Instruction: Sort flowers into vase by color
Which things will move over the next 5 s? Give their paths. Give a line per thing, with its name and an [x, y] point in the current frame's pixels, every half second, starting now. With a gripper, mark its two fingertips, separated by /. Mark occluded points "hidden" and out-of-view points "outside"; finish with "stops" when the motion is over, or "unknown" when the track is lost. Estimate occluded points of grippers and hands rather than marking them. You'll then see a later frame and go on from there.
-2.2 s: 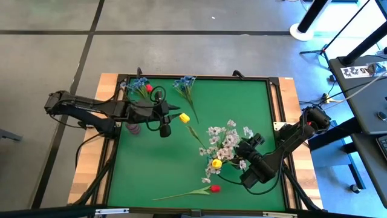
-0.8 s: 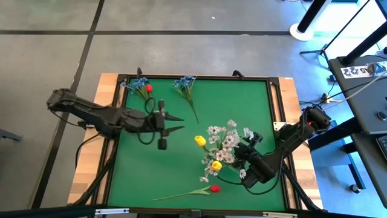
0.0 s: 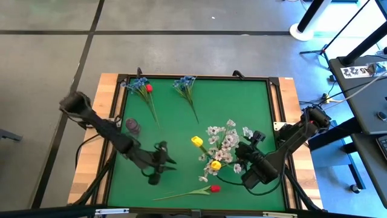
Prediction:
red tulip with leaf: [193, 192] [193, 192] [193, 192] [188, 188] [182, 185] [171, 167] [149, 129] [128, 91] [126, 94] [129, 111] [125, 147]
robot's left gripper: [176, 165]/[175, 170] [194, 182]/[193, 190] [204, 187]/[203, 196] [204, 184]/[204, 192] [200, 183]/[200, 186] [177, 170]/[177, 170] [159, 130]/[159, 131] [130, 83]/[130, 83] [121, 81]/[121, 81] [133, 110]/[133, 110] [128, 164]/[128, 164]
robot's right gripper: [236, 145]/[243, 136] [242, 163]/[247, 153] [245, 177]/[250, 166] [244, 176]/[249, 165] [244, 178]/[248, 167] [243, 179]/[248, 168] [242, 177]/[247, 167] [241, 178]/[245, 167] [237, 183]/[241, 172] [231, 174]/[236, 163] [227, 171]/[232, 160]

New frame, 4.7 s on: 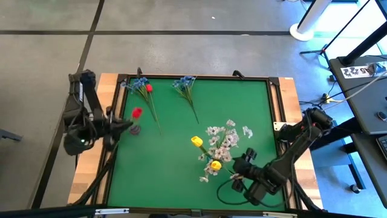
red tulip with leaf: [129, 123] [123, 162] [118, 116] [120, 110] [122, 105] [125, 102] [126, 102] [128, 102] [131, 111] [133, 119] [132, 117]
robot's left gripper: [133, 124]/[133, 124] [130, 168]/[130, 168] [122, 112]/[122, 113] [122, 104]/[122, 105] [124, 100]/[124, 101] [127, 97]/[127, 97] [125, 89]/[127, 91] [126, 92]/[127, 96] [128, 98]/[130, 102] [131, 113]/[131, 118] [130, 120]/[129, 124]
robot's right gripper: [228, 170]/[233, 160] [228, 174]/[232, 163] [233, 189]/[235, 177] [228, 190]/[231, 177] [227, 189]/[230, 177] [228, 190]/[230, 177] [228, 190]/[231, 178] [228, 191]/[231, 179] stops

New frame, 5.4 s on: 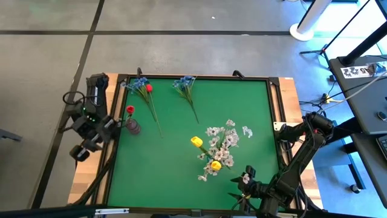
blue flower bunch: [141, 93] [141, 93] [141, 93] [142, 93] [142, 94] [145, 90] [149, 84] [144, 78] [132, 83] [126, 84] [127, 84]
robot's left gripper: [107, 146]/[102, 151] [128, 131]/[128, 134] [129, 71]/[129, 71] [136, 74]/[136, 74] [138, 90]/[144, 90] [141, 95]/[147, 95] [151, 95]/[152, 95] [147, 78]/[148, 78] [135, 90]/[135, 90] [129, 87]/[129, 87] [122, 83]/[122, 84]
robot's right gripper: [228, 193]/[231, 181] [217, 189]/[219, 177] [219, 205]/[219, 191] [219, 206]/[219, 192] [221, 212]/[221, 198] [226, 204]/[226, 191] [227, 202]/[226, 190] [224, 203]/[224, 190] [222, 206]/[221, 193] stops

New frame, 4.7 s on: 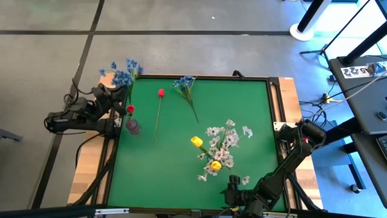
blue flower bunch: [125, 81] [128, 86] [130, 91] [129, 93] [126, 95] [123, 96] [128, 114] [138, 143] [141, 144] [144, 133] [145, 129]
robot's left gripper: [128, 85]/[128, 85] [123, 91]/[123, 91] [131, 99]/[131, 99] [133, 97]/[133, 98] [121, 88]/[121, 89] [104, 87]/[104, 89] [147, 124]/[147, 126] [150, 152]/[149, 153] [149, 146]/[149, 147] [162, 141]/[160, 145] [170, 138]/[167, 148]
robot's right gripper: [221, 207]/[220, 194] [220, 207]/[221, 194] [219, 207]/[220, 194] [219, 207]/[220, 194] [216, 206]/[216, 193] [196, 209]/[196, 191] [177, 168]/[182, 152] [166, 164]/[168, 147] [161, 147]/[162, 140] [171, 145]/[171, 145] [174, 147]/[174, 146]

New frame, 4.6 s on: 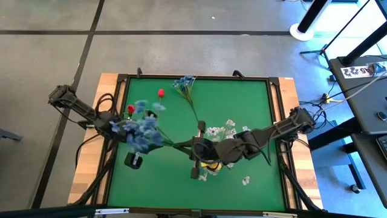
blue flower bunch: [145, 131] [145, 129] [146, 126] [142, 122] [123, 124] [130, 123] [137, 121] [113, 98] [112, 94] [112, 89] [117, 94]
robot's left gripper: [163, 141]/[161, 146] [171, 139]/[168, 149] [171, 137]/[168, 149] [168, 133]/[168, 135] [140, 134]/[140, 135] [141, 135]/[142, 136] [147, 128]/[147, 129] [124, 108]/[124, 109] [123, 108]/[123, 108] [119, 99]/[119, 100] [126, 107]/[126, 108]
robot's right gripper: [173, 146]/[173, 145] [174, 146]/[174, 145] [173, 142]/[173, 142] [175, 151]/[177, 142] [209, 186]/[212, 172] [210, 188]/[213, 176] [199, 184]/[201, 172] [201, 178]/[204, 167] [201, 178]/[204, 167] [197, 171]/[200, 160] [195, 173]/[198, 162]

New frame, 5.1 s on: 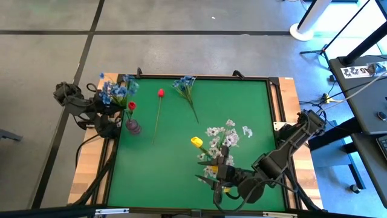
red tulip with leaf: [131, 114] [132, 115] [132, 115] [132, 115] [132, 115] [132, 114] [131, 116] [127, 124] stops
blue flower bunch: [118, 95] [119, 97] [119, 97] [119, 96] [119, 94] [118, 92] [115, 86] stops
robot's left gripper: [126, 107]/[126, 108] [127, 112]/[127, 113] [125, 109]/[125, 110] [127, 110]/[127, 111] [127, 107]/[127, 108] [127, 105]/[127, 106] [123, 99]/[123, 100] [123, 104]/[123, 105] [126, 106]/[127, 107] [127, 105]/[127, 106] [126, 102]/[126, 103]

